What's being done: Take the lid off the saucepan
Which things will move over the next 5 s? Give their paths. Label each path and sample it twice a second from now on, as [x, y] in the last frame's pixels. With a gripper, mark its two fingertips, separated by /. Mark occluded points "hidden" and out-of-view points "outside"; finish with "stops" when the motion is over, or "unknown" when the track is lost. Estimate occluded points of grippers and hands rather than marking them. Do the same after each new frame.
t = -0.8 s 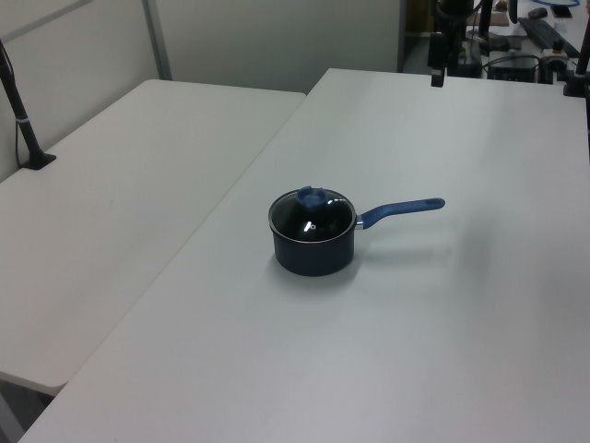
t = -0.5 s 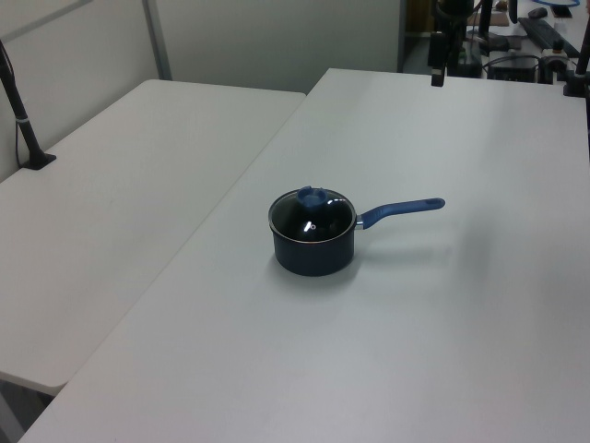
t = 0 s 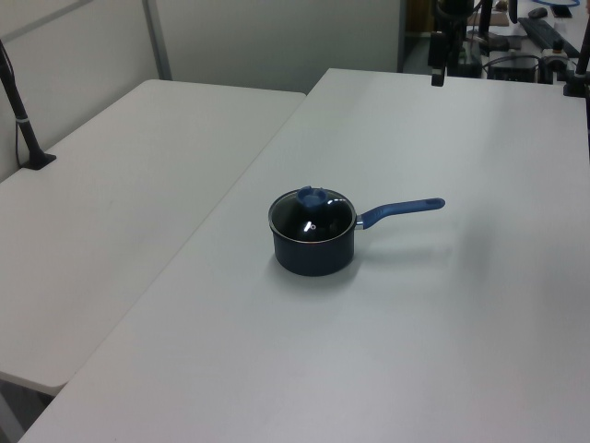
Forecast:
glass lid with blue knob: [312, 214] [312, 214] [312, 214] [312, 214] [312, 214] [312, 214] [311, 211] [309, 207] [323, 176] [356, 149] [402, 153]
gripper: [451, 69]/[438, 86] [429, 76]/[421, 94] [358, 115]/[352, 137] [328, 160]/[320, 184] [320, 175]/[311, 200] [315, 186]/[307, 207] [314, 193]/[308, 210] [311, 189]/[305, 206] [321, 162]/[314, 178] [353, 124]/[346, 137] [408, 127]/[406, 139]

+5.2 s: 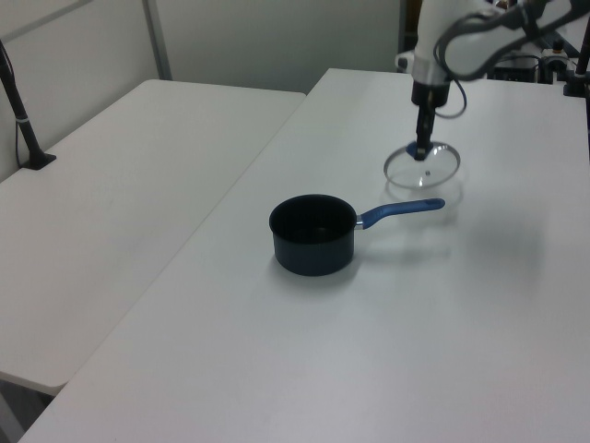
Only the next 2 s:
glass lid with blue knob: [422, 165] [418, 184] stops
gripper: [421, 150]/[420, 162] [419, 165]/[418, 179] [423, 147]/[419, 167] [438, 81]/[430, 97] unknown

